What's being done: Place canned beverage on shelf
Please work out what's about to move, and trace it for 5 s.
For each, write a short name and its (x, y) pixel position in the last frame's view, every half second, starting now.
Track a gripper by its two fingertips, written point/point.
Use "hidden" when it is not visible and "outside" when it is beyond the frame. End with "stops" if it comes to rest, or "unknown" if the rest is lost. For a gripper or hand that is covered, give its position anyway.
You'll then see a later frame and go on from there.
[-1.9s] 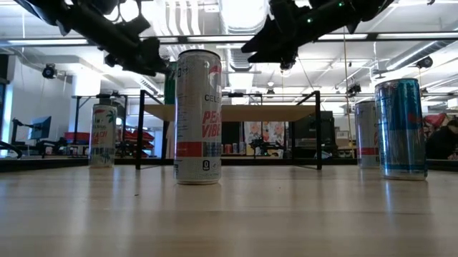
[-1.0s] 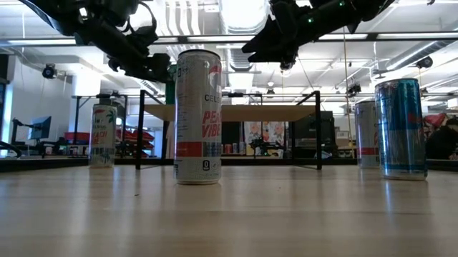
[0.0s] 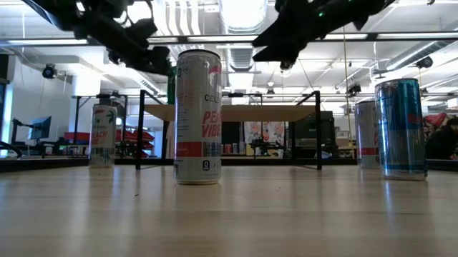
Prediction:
robot's left gripper: (157, 72)/(173, 75) (165, 42)/(178, 39) (189, 12)/outside (205, 8)/outside (209, 11)/outside (209, 16)/(218, 0) (210, 15)/(218, 0) (209, 17)/(218, 2) (209, 20)/(217, 6) (209, 22)/(217, 8) (213, 10)/outside
robot's right gripper: (253, 45)/(254, 59) (319, 36)/(317, 59) (383, 7)/(372, 38) outside outside outside outside outside outside outside outside

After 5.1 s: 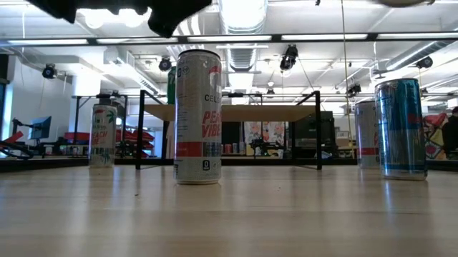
green soda can: (402, 0) hidden hidden hidden (316, 2) (315, 2) (285, 17) (235, 42) (185, 67) (180, 75) (177, 74)
robot's left gripper: (210, 0)/outside (246, 7)/outside outside outside outside outside (261, 22)/(264, 2) (181, 63)/(191, 55) (184, 82)/(195, 78) (181, 89)/(192, 86) (178, 86)/(189, 84)
robot's right gripper: outside outside outside outside outside outside outside (339, 19)/(347, 16) (339, 46)/(352, 44) (341, 52)/(353, 50) (341, 53)/(354, 52)

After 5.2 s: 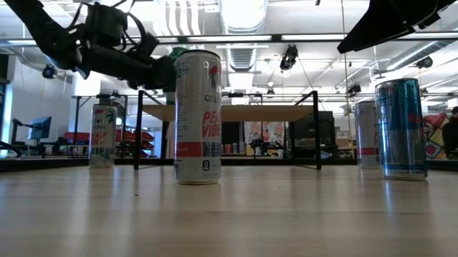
green soda can: (177, 72) (173, 79) stops
robot's left gripper: (178, 85)/(190, 83) (174, 91)/(187, 90) (168, 88)/(184, 90) (167, 76)/(183, 77) (166, 50)/(178, 49) (136, 43)/(150, 41) (110, 63)/(127, 63) (90, 87)/(110, 90) (95, 100)/(115, 101) (94, 107)/(118, 109) (99, 116)/(115, 119)
robot's right gripper: (341, 53)/(354, 52) (341, 53)/(354, 52) (341, 53)/(354, 52) (342, 54)/(354, 52) (343, 51)/(355, 48) (325, 76)/(339, 71) (296, 55)/(297, 66) (284, 66)/(286, 79) (287, 72)/(288, 82) (288, 73)/(289, 83) (287, 69)/(288, 77)

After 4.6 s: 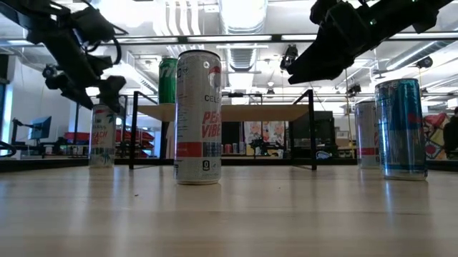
white Celsius Peach Vibe can: (102, 136) (101, 136) (94, 94) (117, 39) (157, 23) hidden hidden hidden hidden hidden hidden
robot's left gripper: (95, 109)/(117, 112) (97, 115)/(113, 118) (88, 77)/(105, 76) (111, 28)/(126, 24) (149, 11)/(163, 7) (181, 26)/(194, 24) (200, 42)/(212, 40) (205, 66)/(218, 65) (204, 77)/(216, 77) stops
robot's right gripper: (288, 73)/(289, 83) (287, 66)/(288, 74) (293, 63)/(295, 70) (295, 66)/(296, 72) (297, 71)/(298, 76) (297, 73)/(298, 77) (296, 78)/(299, 82) (298, 84)/(301, 87) (301, 90)/(304, 92) (303, 93)/(306, 95) (302, 94)/(306, 97)

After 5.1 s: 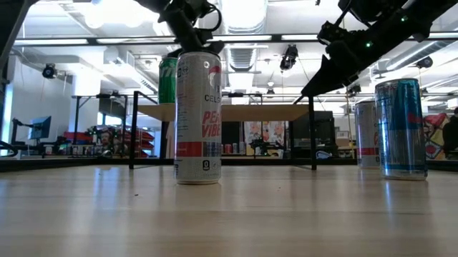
white Celsius Peach Vibe can: (198, 117) (198, 117) (198, 117) (198, 117) (198, 117) (198, 117) (198, 117) (206, 117) (216, 116) stops
robot's left gripper: (202, 78)/(215, 77) (200, 71)/(215, 70) (209, 38)/(224, 36) (184, 35)/(204, 23) (197, 55)/(216, 37) (204, 53)/(230, 36) (195, 71)/(222, 53) (200, 78)/(220, 67) (224, 74)/(238, 62) (213, 65)/(233, 53) (187, 65)/(216, 34)
robot's right gripper: (302, 94)/(307, 97) (301, 93)/(306, 96) (295, 75)/(296, 84) (297, 68)/(298, 79) (298, 71)/(299, 82) (298, 72)/(300, 84) (300, 76)/(301, 87) (300, 75)/(301, 87) (302, 54)/(289, 70) (299, 54)/(289, 72) (297, 56)/(289, 74)

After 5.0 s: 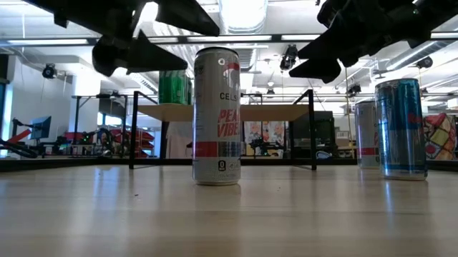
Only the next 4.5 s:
white Celsius Peach Vibe can: (216, 116) (221, 116) (224, 117) (229, 118) (237, 117) (233, 113) (225, 109) stops
robot's left gripper: (187, 65)/(216, 34) (204, 63)/(249, 45) (206, 68)/(252, 52) (208, 87)/(243, 78) (230, 96)/(257, 96) (238, 88)/(253, 77) (234, 89)/(234, 75) (232, 93)/(232, 77) (230, 96)/(231, 81) (230, 97)/(231, 83)
robot's right gripper: (297, 56)/(289, 74) (296, 58)/(290, 75) (297, 61)/(292, 79) (295, 64)/(292, 81) (299, 53)/(282, 70) (293, 28)/(261, 51) (233, 43)/(207, 71) (233, 37)/(208, 62) (226, 38)/(206, 57) (232, 28)/(208, 51)

